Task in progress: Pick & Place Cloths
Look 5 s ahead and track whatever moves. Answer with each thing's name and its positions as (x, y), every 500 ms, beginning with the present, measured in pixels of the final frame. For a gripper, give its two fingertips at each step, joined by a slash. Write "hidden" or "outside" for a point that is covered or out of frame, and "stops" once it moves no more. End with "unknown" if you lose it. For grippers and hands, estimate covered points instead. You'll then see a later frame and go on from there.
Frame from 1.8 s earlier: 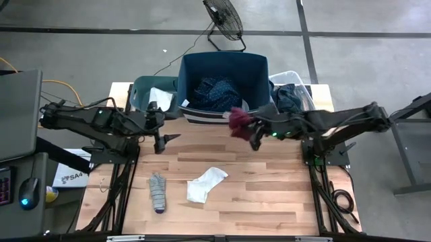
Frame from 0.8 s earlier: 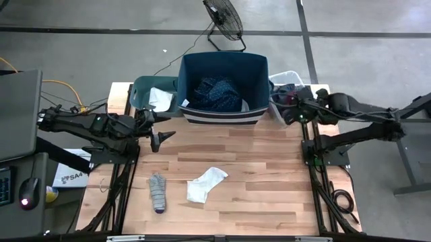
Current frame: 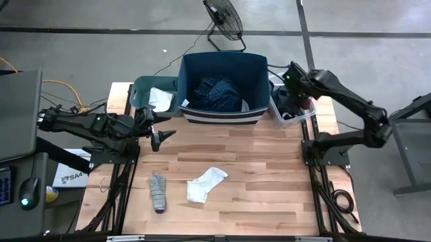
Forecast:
robot's left gripper: (172, 118)/(176, 131) (171, 118)/(176, 130) (171, 118)/(176, 130) (171, 118)/(176, 131) (171, 121)/(176, 134) (167, 145)/(169, 156) (154, 161)/(157, 171) (152, 170)/(152, 183) (154, 169)/(155, 183) (158, 169)/(159, 183) (159, 170)/(160, 184)
robot's right gripper: (296, 94)/(297, 93) (289, 99)/(289, 98) (287, 100)/(288, 97) (287, 104)/(292, 94) (281, 114)/(287, 106) (282, 136)/(284, 128) (268, 159)/(269, 149) (255, 176)/(258, 166) (252, 174)/(257, 166) (258, 154)/(263, 148) (252, 154)/(252, 150)

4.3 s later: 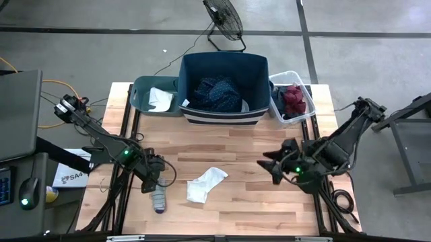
gray sock: (158, 192) (158, 192) (158, 192) (158, 192) (158, 192) (158, 192) (158, 193) (160, 192) (165, 179) (171, 129) (158, 95)
robot's left gripper: (157, 168)/(158, 182) (159, 170)/(160, 184) (159, 170)/(160, 184) (160, 168)/(162, 181) (161, 166)/(164, 180) (159, 171)/(162, 185) (157, 179)/(158, 193) (158, 180)/(159, 185) (161, 171)/(161, 171) (161, 113)/(161, 113) (150, 86)/(150, 86)
robot's right gripper: (257, 161)/(263, 155) (254, 155)/(257, 149) (260, 145)/(258, 141) (274, 146)/(271, 141) (273, 147)/(270, 140) stops

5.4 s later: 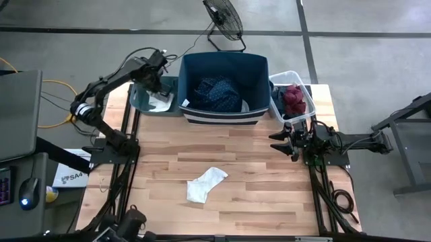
gray sock: (155, 93) (155, 95) (154, 98) (153, 103) stops
robot's left gripper: (155, 89)/(155, 89) (155, 91)/(159, 93) (153, 88)/(161, 92) (160, 84)/(168, 89) (176, 97)/(183, 104) (187, 117)/(191, 128) (196, 147)/(193, 159) (187, 172)/(179, 180) (199, 184)/(190, 192) (204, 183)/(196, 190) (203, 182)/(198, 190)

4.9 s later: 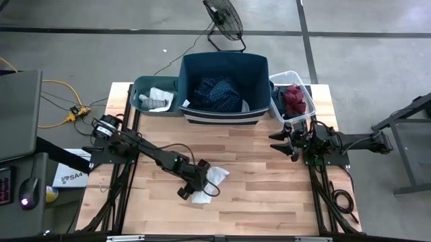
white sock: (208, 185) (209, 182) (202, 158) (191, 120) (176, 83) (168, 85) (164, 91) (163, 95) stops
robot's left gripper: (204, 182)/(198, 191) (201, 185)/(201, 185) (197, 169)/(197, 169) (185, 117)/(185, 117) (161, 71)/(161, 71) (162, 85)/(162, 85) (165, 86)/(165, 86) (163, 93)/(164, 94) (159, 90)/(165, 93) (171, 103)/(175, 108) (176, 121)/(177, 129)

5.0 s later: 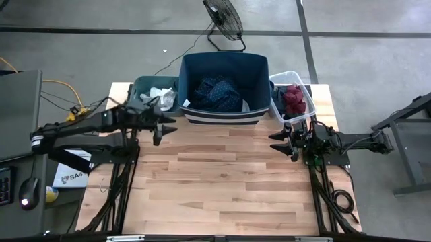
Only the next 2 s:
robot's left gripper: (176, 121)/(177, 129) (171, 134)/(170, 141) (171, 138)/(169, 145) stops

